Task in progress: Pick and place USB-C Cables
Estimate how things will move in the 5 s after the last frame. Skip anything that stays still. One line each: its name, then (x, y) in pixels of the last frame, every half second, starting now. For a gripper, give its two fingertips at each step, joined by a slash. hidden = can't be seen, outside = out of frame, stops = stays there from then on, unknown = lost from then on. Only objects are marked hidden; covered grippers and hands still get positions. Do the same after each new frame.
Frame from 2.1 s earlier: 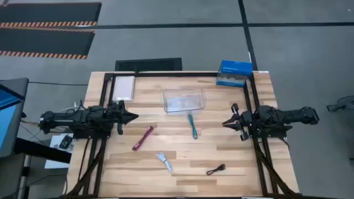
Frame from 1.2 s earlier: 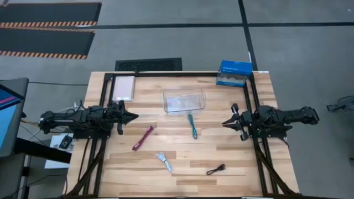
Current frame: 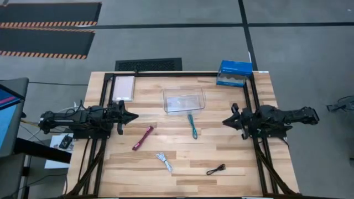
black coiled cable: (216, 170) (216, 170) (216, 170) (216, 170) (216, 170) (216, 170) (216, 170) hidden hidden (208, 163) (202, 153)
robot's left gripper: (138, 116)/(138, 116) (138, 114)/(138, 114) (138, 110)/(138, 110) (137, 108)/(137, 108) (137, 109)/(136, 112) (137, 108)/(137, 110) (137, 106)/(137, 109) (137, 108)/(137, 111) (137, 108)/(137, 110) (137, 105)/(138, 108) (143, 107)/(144, 109)
robot's right gripper: (224, 123)/(223, 121) (226, 114)/(225, 113) (228, 102)/(228, 101) (234, 98)/(233, 95) (216, 142)/(213, 136) (224, 173)/(225, 166) (217, 179)/(216, 170) (219, 176)/(217, 167) (217, 168)/(216, 166) (213, 163)/(213, 163) (203, 147)/(203, 147)

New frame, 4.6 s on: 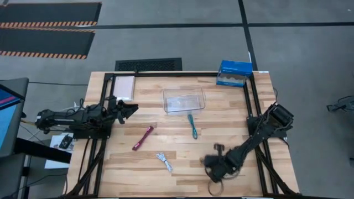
black coiled cable: (208, 163) (201, 151) (191, 139) (180, 131) (175, 124) (173, 120) (174, 108) (180, 95) (186, 94) (187, 99) (187, 102)
robot's left gripper: (138, 106)/(139, 108) (144, 107)/(145, 110) (159, 111)/(159, 116) (172, 120)/(171, 127) (174, 120)/(173, 126) (174, 116)/(174, 119) (177, 106)/(177, 106) (172, 87)/(174, 91) (171, 96)/(171, 100) (161, 93)/(161, 98) (160, 94)/(160, 100)
robot's right gripper: (210, 159)/(210, 159) (202, 145)/(202, 145) (190, 140)/(190, 140) (176, 130)/(176, 130) (173, 124)/(173, 123) (171, 121)/(171, 120) (171, 109)/(171, 109) (180, 93)/(180, 93) (185, 96)/(185, 95) (186, 103)/(187, 102) (187, 103)/(187, 102)

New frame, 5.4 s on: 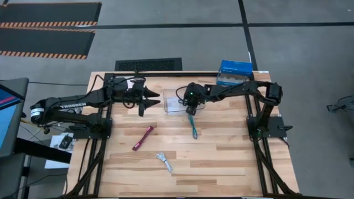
maroon coiled cable: (143, 138) (143, 138) (143, 138) (143, 138) (143, 138) (143, 138) (143, 138) (143, 138) (147, 135) (153, 131) (159, 126)
robot's left gripper: (159, 96)/(160, 101) (146, 108)/(148, 113) (146, 124)/(148, 128) (145, 126)/(148, 131) (145, 126)/(147, 131) (144, 126)/(147, 131) (144, 133)/(147, 137) (143, 133)/(147, 139) (147, 136)/(147, 136) (160, 127)/(160, 127) (163, 124)/(163, 124)
robot's right gripper: (186, 104)/(188, 100) (193, 98)/(195, 93) (206, 122)/(208, 117) (216, 142)/(217, 137) (211, 153)/(212, 149) (209, 157)/(212, 149) (208, 158)/(211, 150) (208, 158)/(211, 150) (205, 156)/(209, 148) (189, 148)/(192, 139) (174, 130)/(176, 120)

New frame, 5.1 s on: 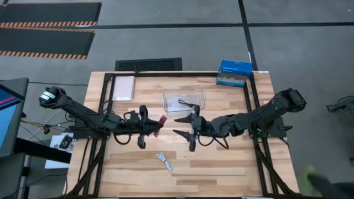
maroon coiled cable: (160, 125) (165, 125) (170, 124) (172, 124) (174, 123) (180, 114) (189, 100) (193, 91) (190, 98) hidden hidden
robot's left gripper: (163, 124)/(163, 124) (167, 125)/(167, 125) (173, 122)/(173, 123) (177, 123)/(177, 124) (177, 123)/(177, 124) (175, 120)/(176, 127) (161, 113)/(162, 120) (158, 113)/(160, 119) stops
robot's right gripper: (173, 129)/(175, 119) (171, 126)/(172, 116) (169, 126)/(170, 116) (169, 124)/(170, 117) (170, 120)/(170, 119) (171, 116)/(171, 115) (180, 98)/(180, 98) (189, 85)/(189, 84) (185, 91)/(185, 91) (183, 94)/(183, 94) (182, 96)/(182, 96)

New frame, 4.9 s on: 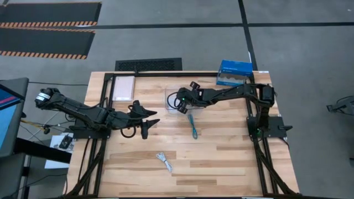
robot's right gripper: (182, 96)/(182, 96) (182, 96)/(183, 96) (182, 96)/(183, 95) (182, 96)/(183, 95) (182, 97)/(184, 93) (181, 98)/(184, 93) (178, 95)/(181, 91) (172, 90)/(175, 85) (173, 83)/(176, 78) (199, 77)/(201, 72) (217, 98)/(219, 94)

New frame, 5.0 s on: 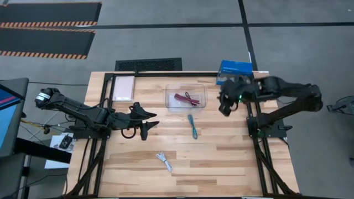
robot's left gripper: (157, 115)/(159, 121) (157, 116)/(159, 122) (156, 118)/(158, 124) (155, 118)/(158, 124) (154, 136)/(154, 143) (153, 159)/(153, 166) (163, 155)/(162, 162) (167, 148)/(166, 154) (169, 140)/(169, 146) (168, 142)/(169, 147) (165, 141)/(166, 148)
robot's right gripper: (217, 98)/(219, 94) (207, 124)/(209, 120) (198, 131)/(203, 124) (191, 127)/(197, 121) (188, 141)/(192, 134) stops

